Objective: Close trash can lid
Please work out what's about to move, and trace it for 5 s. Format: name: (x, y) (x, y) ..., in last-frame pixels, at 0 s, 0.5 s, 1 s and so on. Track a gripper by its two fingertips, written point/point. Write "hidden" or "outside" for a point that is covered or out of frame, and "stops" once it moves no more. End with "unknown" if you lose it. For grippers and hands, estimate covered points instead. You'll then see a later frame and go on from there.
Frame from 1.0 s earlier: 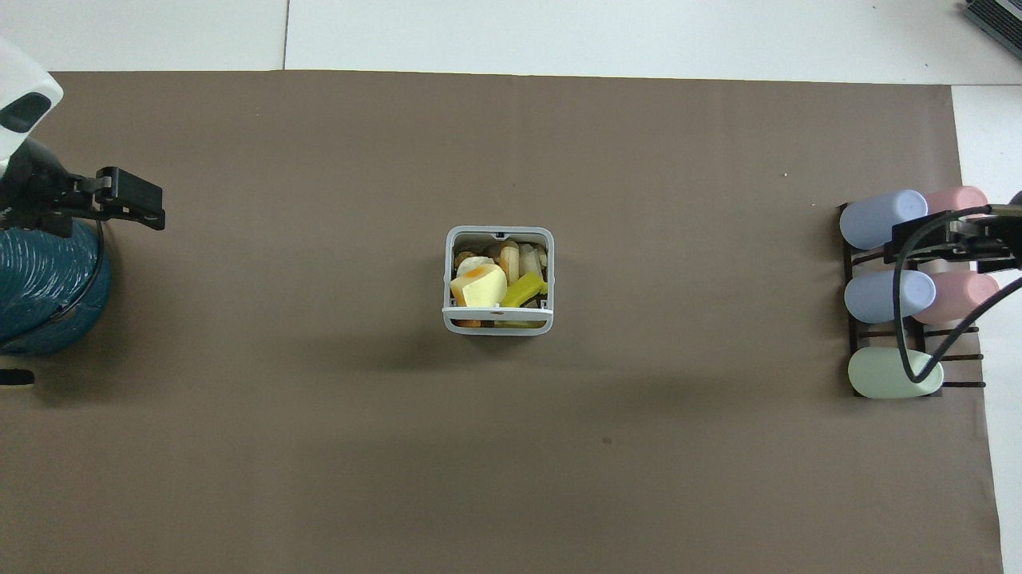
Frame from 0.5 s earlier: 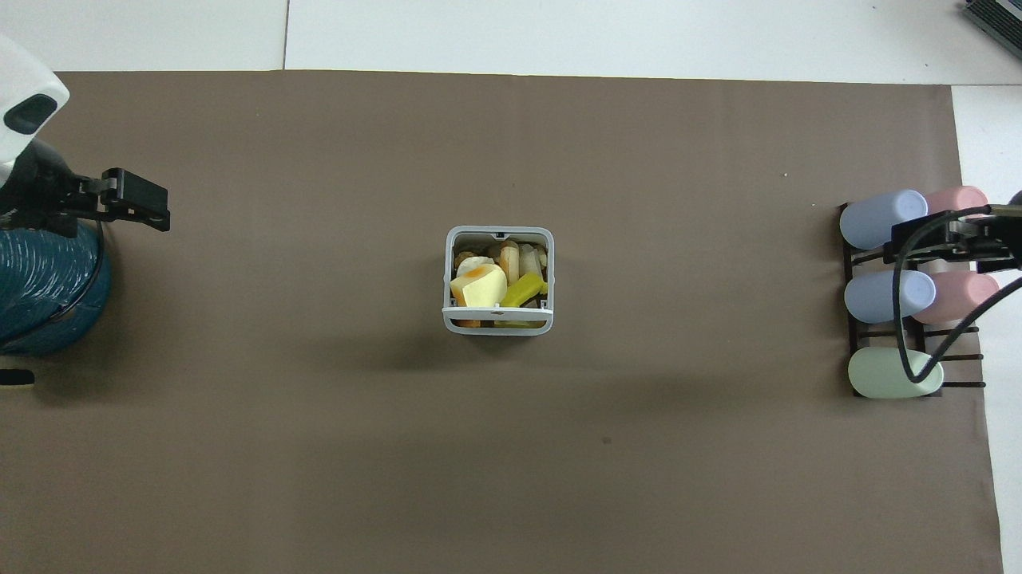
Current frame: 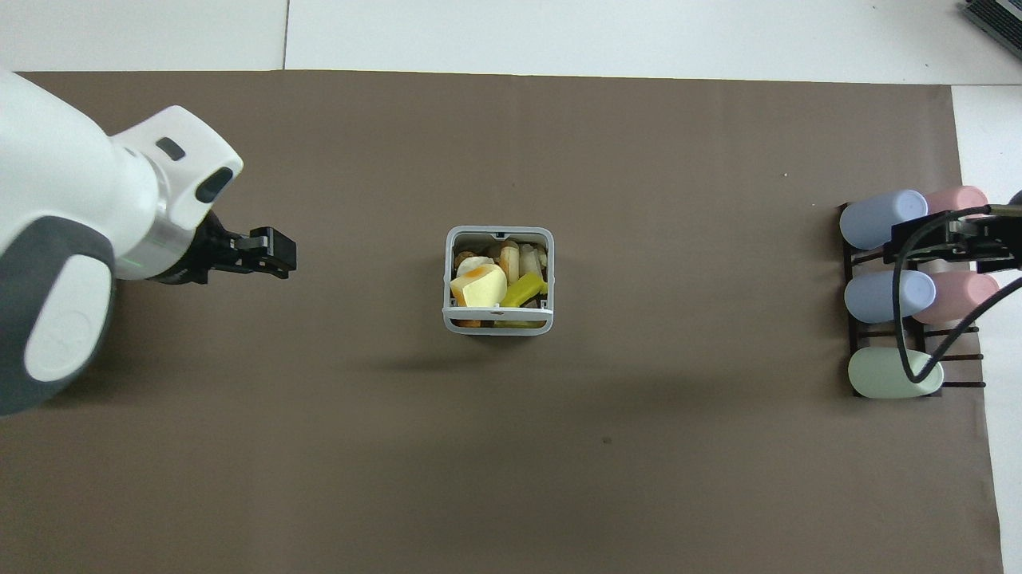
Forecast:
white trash can lid: (498, 316) (498, 316) (498, 316) (498, 316) (498, 309) (498, 291) (498, 284) stops
robot's left gripper: (278, 265)/(201, 271) (365, 329)/(356, 331) (445, 364)/(445, 365) (493, 346)/(492, 347) (504, 314)/(503, 314) (493, 276)/(492, 276) (497, 267)/(497, 267) (502, 258)/(501, 258) stops

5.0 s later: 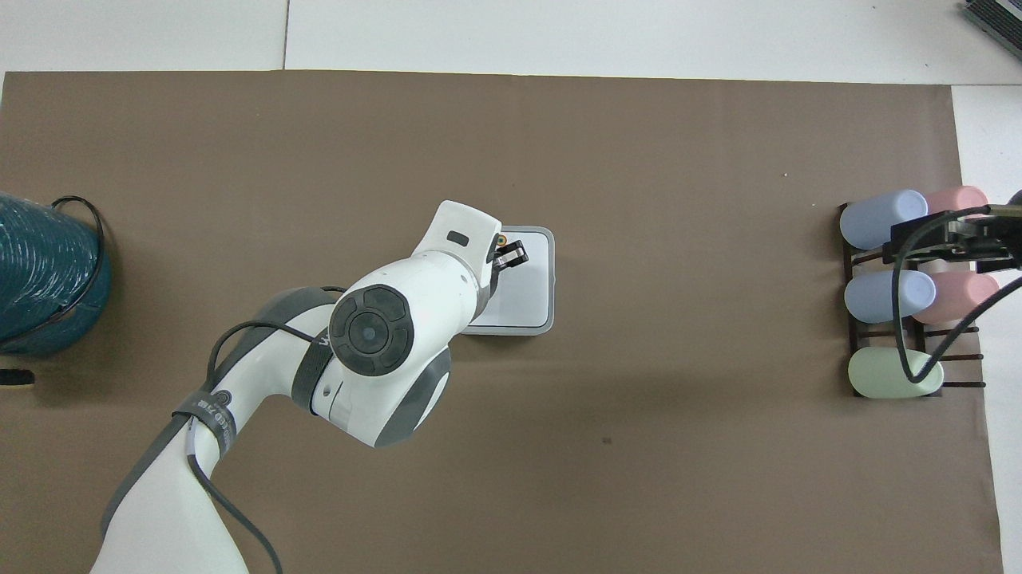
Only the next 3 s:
robot's left gripper: (499, 256)/(499, 256) (484, 249)/(484, 249) (376, 242)/(376, 242) (191, 260)/(187, 260) (154, 272)/(133, 274) (144, 276)/(99, 277) (157, 269)/(70, 270)

